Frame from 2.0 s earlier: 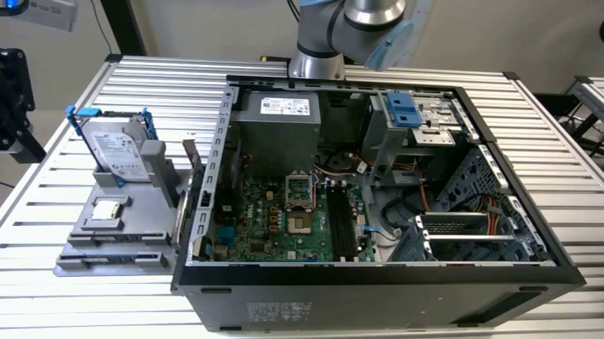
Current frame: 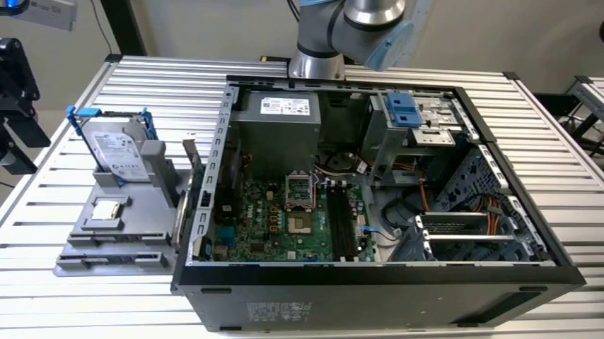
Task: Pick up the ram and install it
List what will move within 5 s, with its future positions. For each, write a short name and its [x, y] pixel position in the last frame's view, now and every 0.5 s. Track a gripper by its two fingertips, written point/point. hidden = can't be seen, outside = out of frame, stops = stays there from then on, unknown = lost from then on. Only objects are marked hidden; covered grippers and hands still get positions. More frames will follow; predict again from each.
gripper: [43, 120]/[10, 182] [43, 120]/[10, 182] [46, 118]/[16, 181] [51, 121]/[16, 183] [53, 124]/[19, 186] [55, 126]/[20, 187] [59, 131]/[26, 193] [65, 137]/[34, 198] [68, 143]/[38, 203] [70, 150]/[41, 211] [73, 155]/[44, 216]

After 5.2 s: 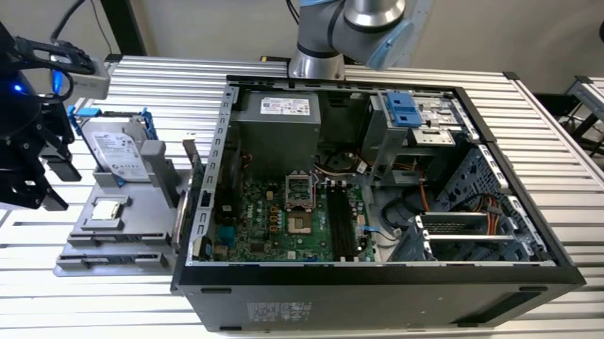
gripper: [74, 157]/[46, 218] [75, 163]/[45, 223] [77, 168]/[48, 227] [80, 172]/[53, 231] [83, 177]/[56, 236] [85, 183]/[59, 241] [87, 189]/[62, 248] [89, 195]/[64, 254] [92, 200]/[67, 259] [94, 204]/[71, 262] [97, 207]/[74, 265]

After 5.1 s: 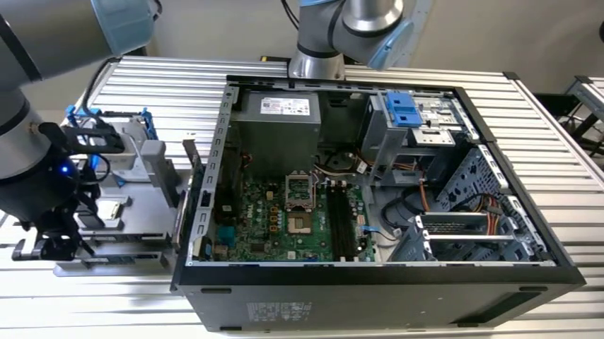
gripper: [97, 208]/[75, 266] [100, 211]/[78, 269] [102, 215]/[81, 272] [104, 221]/[83, 278] [106, 224]/[85, 281] stops

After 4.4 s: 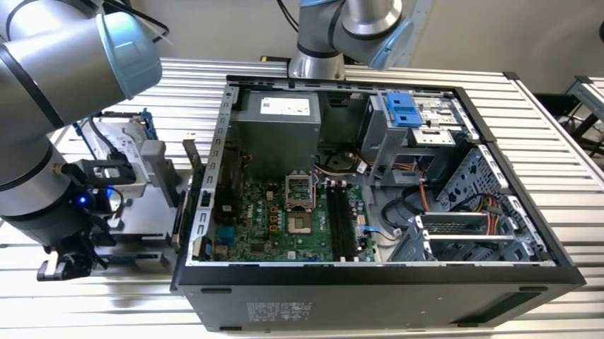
gripper: [110, 225]/[89, 281] [110, 225]/[89, 281] [109, 225]/[90, 281] [108, 226]/[89, 282] [108, 227]/[89, 283] [103, 254]/[101, 259] stops

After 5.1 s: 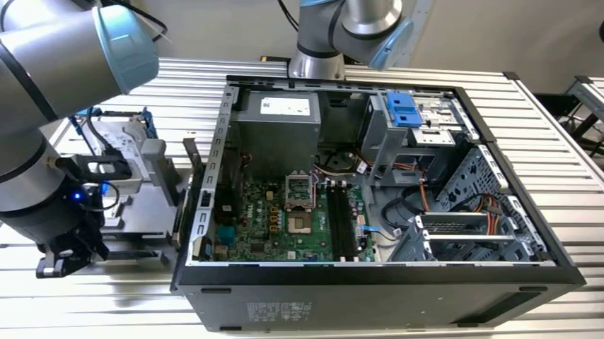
RAM stick: [109, 255] [108, 253] [106, 251] [104, 250] [102, 248] [101, 249] [100, 250] [98, 250] [97, 250] [95, 247] [93, 245]
gripper: [99, 254]/[99, 254] [96, 252]/[96, 252] [94, 250]/[94, 250] [92, 248]/[92, 248] [91, 247]/[91, 247] [90, 247]/[90, 247] [90, 248]/[90, 248] [88, 250]/[88, 250] [86, 248]/[86, 248] [84, 246]/[84, 246] [81, 243]/[81, 243]

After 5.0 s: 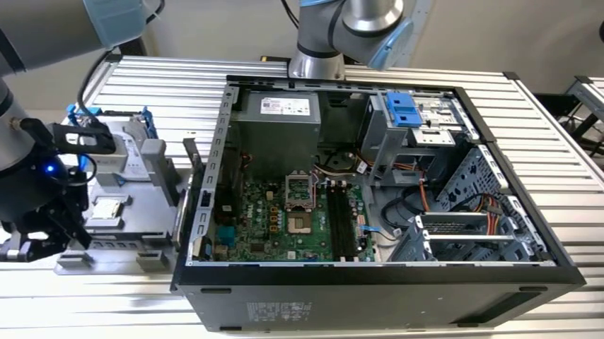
RAM stick: [93, 245] [91, 241] [88, 238] [84, 234] [81, 231] [78, 227] [76, 224] [74, 220] [71, 216] [68, 211] [66, 206]
gripper: [81, 243]/[81, 243] [78, 240]/[78, 240] [74, 236]/[74, 236] [70, 232]/[70, 232] [66, 228]/[66, 228] [63, 225]/[63, 225] [60, 221]/[60, 221] [57, 218]/[57, 218] [54, 214]/[54, 214] [51, 209]/[51, 209] [51, 205]/[51, 205]

